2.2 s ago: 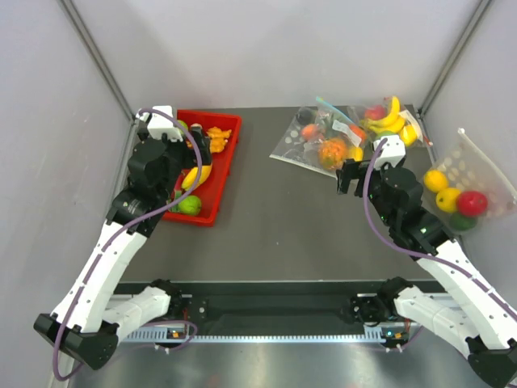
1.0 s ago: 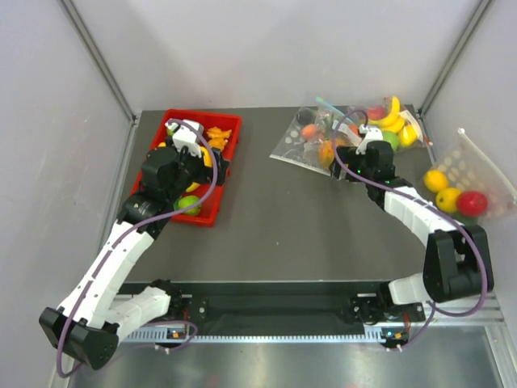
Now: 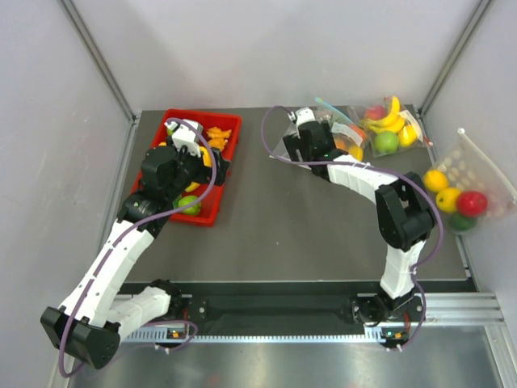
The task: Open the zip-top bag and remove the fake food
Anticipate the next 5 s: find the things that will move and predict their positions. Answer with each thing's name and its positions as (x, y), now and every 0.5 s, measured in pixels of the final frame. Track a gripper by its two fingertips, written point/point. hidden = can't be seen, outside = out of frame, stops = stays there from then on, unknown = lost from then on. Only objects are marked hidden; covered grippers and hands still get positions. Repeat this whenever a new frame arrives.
clear zip-top bag with blue seal: (338, 137) (328, 153) (301, 194) (281, 226) (318, 206) (327, 204) (329, 204) (329, 203) (327, 205) (320, 215) (323, 211)
small orange toy pumpkin: (357, 133) (334, 152) (288, 194) (280, 206) (313, 188) (320, 185) (321, 185) (321, 185) (318, 187) (314, 195) (313, 193)
toy pineapple: (332, 146) (324, 162) (303, 203) (297, 240) (330, 215) (341, 212) (340, 213) (338, 213) hidden (331, 229) (333, 220)
yellow toy mango: (355, 152) (342, 169) (314, 207) (304, 215) (343, 200) (351, 196) (351, 195) (349, 195) (346, 197) (342, 213) (342, 206)
robot's left gripper: (200, 154)/(228, 162) (200, 154)/(228, 162) (206, 157)/(233, 164) (224, 183)/(249, 188) (233, 215)/(253, 224) (238, 221)/(257, 229) (235, 218)/(255, 225) (231, 217)/(252, 224) (229, 214)/(250, 222) (230, 184)/(251, 202) (227, 189)/(249, 208)
robot's right gripper: (297, 153)/(322, 143) (313, 153)/(313, 153) (276, 202)/(276, 202) (295, 254)/(295, 254) (331, 227)/(334, 226) (313, 221)/(338, 213) (285, 226)/(310, 209) (286, 223)/(309, 208) (305, 216)/(305, 216) (289, 198)/(290, 196) (284, 245)/(303, 225)

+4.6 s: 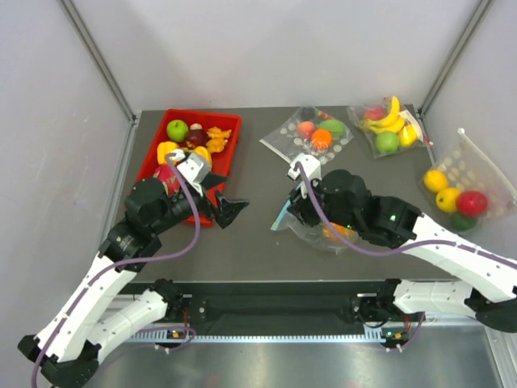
clear zip-top bag with blue seal: (318, 220) (325, 207) (324, 207) (304, 226) (279, 245) (270, 250) (269, 248) (269, 249) (269, 249) (273, 248) (274, 249)
small orange toy pumpkin: (313, 198) (313, 192) (312, 192) (290, 214) (251, 245) (234, 255) (234, 251) (233, 251) (235, 251) stops
toy pineapple: (331, 229) (334, 217) (333, 217) (310, 238) (293, 251) (286, 254) (286, 253) (286, 254) (287, 254) (290, 254) (292, 254)
yellow toy mango: (341, 220) (343, 201) (342, 203) (318, 226) (275, 254) (257, 264) (257, 262) (257, 262) (257, 263) stops
robot's left gripper: (228, 178)/(249, 200) (225, 188)/(247, 207) (221, 190)/(244, 208) (226, 192)/(246, 215) (242, 197)/(250, 232) (253, 210)/(257, 235) (266, 218)/(271, 235) (274, 218)/(278, 231) (278, 223)/(279, 226) (278, 224)/(279, 226) (279, 229)/(279, 231)
robot's right gripper: (288, 207)/(294, 201) (282, 238)/(302, 220) (299, 221)/(299, 221) (281, 207)/(281, 207) (269, 235)/(269, 235) (268, 239)/(268, 239) (271, 232)/(271, 232) (271, 233)/(271, 233) (271, 234)/(271, 234) (282, 230)/(282, 230) (297, 238)/(301, 219)

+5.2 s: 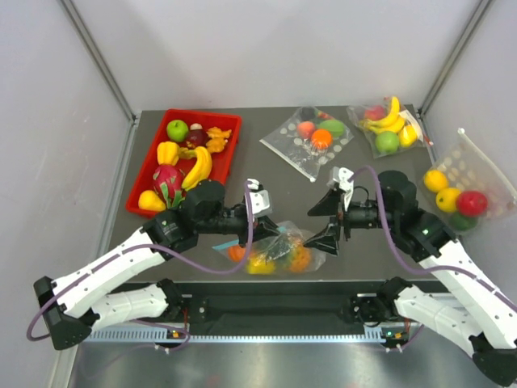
clear zip-top bag with blue seal: (273, 250) (273, 251) (274, 251) (284, 249) (289, 246) (293, 224) (299, 216) (302, 212) (310, 210) (312, 206) (314, 207)
small orange toy pumpkin: (238, 252) (242, 254) (243, 253) (252, 246) (260, 250) (271, 238) (276, 230) (283, 228) (301, 222) (311, 219) (315, 221)
toy pineapple: (292, 255) (292, 257) (294, 252) (300, 254) (307, 249) (308, 226) (310, 221) (310, 217) (312, 211) (313, 204) (314, 208)
yellow toy mango: (261, 265) (262, 265) (264, 264) (272, 261) (282, 262) (284, 248) (287, 243) (291, 241) (302, 240) (305, 239) (307, 240)
robot's left gripper: (279, 230)/(279, 232) (281, 231)/(281, 233) (281, 229)/(281, 231) (278, 225)/(279, 226) (275, 230)/(275, 232) (262, 234)/(263, 236) (257, 238)/(258, 240) (259, 240)/(259, 241) (285, 237)/(286, 238) (291, 227)/(292, 229) (291, 232)/(292, 233)
robot's right gripper: (302, 242)/(307, 213) (285, 242)/(292, 210) (277, 227)/(277, 227) (286, 230)/(286, 230) (297, 221)/(297, 221) (310, 192)/(310, 192) (315, 183)/(315, 183) (313, 178)/(314, 178) (322, 179)/(340, 173) (328, 194)/(345, 193) (328, 192)/(345, 192)

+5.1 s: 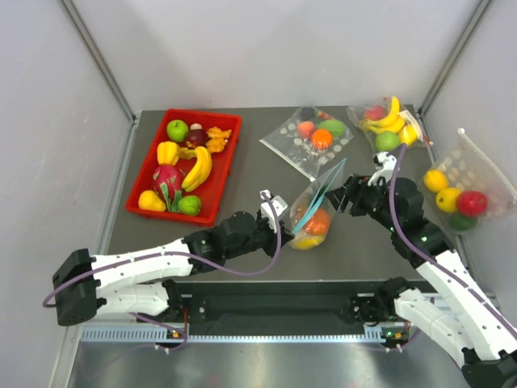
clear zip-top bag with blue seal: (314, 208) (317, 210) (318, 211) (319, 211) (322, 209) (326, 205) (320, 216) (314, 225) (315, 228) (318, 230) (323, 233)
small orange toy pumpkin: (316, 221) (318, 224) (318, 225) (319, 226) (322, 224) (323, 218) (314, 227) (310, 238) (311, 241) (315, 243) (324, 246)
toy pineapple: (314, 209) (316, 209) (319, 208) (321, 208) (326, 206) (333, 202) (331, 212) (323, 218) stops
yellow toy mango: (307, 240) (308, 241) (309, 242) (310, 242) (316, 241) (329, 235) (337, 239) (337, 241) (338, 241) (341, 241) (345, 241)
robot's left gripper: (292, 234)/(293, 235) (293, 237)/(294, 238) (289, 226)/(300, 239) (296, 182)/(315, 196) (313, 197)/(313, 197) (296, 180)/(296, 180) (279, 205)/(280, 205) (276, 200)/(290, 207) (282, 218)/(289, 221) (294, 229)/(301, 233) (307, 237)/(316, 243)
robot's right gripper: (327, 192)/(344, 192) (327, 189)/(343, 190) (335, 193)/(335, 193) (336, 197)/(336, 197) (341, 198)/(341, 198) (360, 171)/(360, 171) (329, 201)/(329, 201) (310, 206)/(310, 206) (307, 207)/(307, 207) (308, 206)/(308, 206) (311, 211)/(311, 211)

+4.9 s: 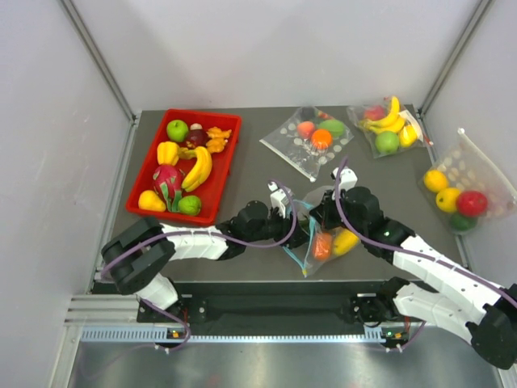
small orange toy pumpkin: (322, 246) (329, 248) (328, 249) (326, 253) (328, 259) (334, 263) (335, 264) (310, 264) (289, 247) (251, 209) (215, 182)
toy pineapple: (325, 218) (328, 215) (331, 212) (330, 214) (330, 215) (332, 216) (331, 217) (327, 220) (326, 215) (326, 210) (326, 208)
robot's left gripper: (303, 233)/(312, 238) (311, 241)/(320, 247) (309, 241)/(318, 247) (312, 243)/(321, 251) (319, 251)/(330, 260) (324, 252)/(339, 263) (322, 253)/(336, 264) (296, 257)/(310, 267) (280, 245)/(296, 254) (235, 210)/(253, 211) (200, 184)/(218, 180)
robot's right gripper: (311, 211)/(311, 211) (310, 216)/(334, 212) (328, 228)/(355, 230) (336, 239)/(336, 239) (335, 241)/(335, 241) (334, 241)/(334, 241) (334, 241)/(334, 241) (336, 242)/(336, 242) (336, 237)/(336, 237) (343, 224)/(343, 224) (341, 223)/(341, 223)

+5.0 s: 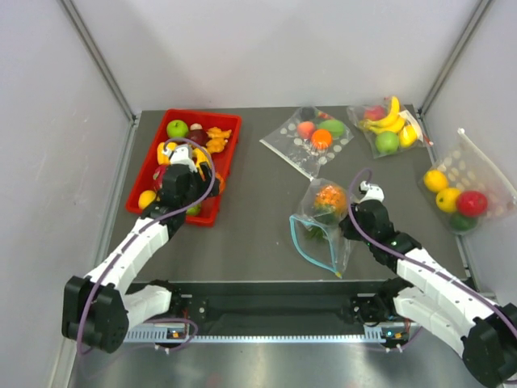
clear zip-top bag with blue seal: (323, 226) (321, 226) (320, 226) (318, 226) (314, 222) (313, 222) (312, 222) (313, 224) (316, 227) stops
robot's left gripper: (199, 185)/(217, 181) (191, 189)/(211, 185) (189, 191)/(215, 187) (209, 183)/(236, 186) (268, 224)/(286, 243) (288, 233)/(303, 252) (291, 226)/(307, 246) (287, 230)/(300, 252) (289, 226)/(302, 247) (302, 224)/(314, 243) (310, 234)/(310, 234)
robot's right gripper: (341, 223)/(341, 223) (340, 222)/(340, 222) (339, 222)/(339, 222) (336, 224)/(336, 224) (330, 218)/(330, 218) (328, 218)/(328, 218) (329, 218)/(329, 218) stops

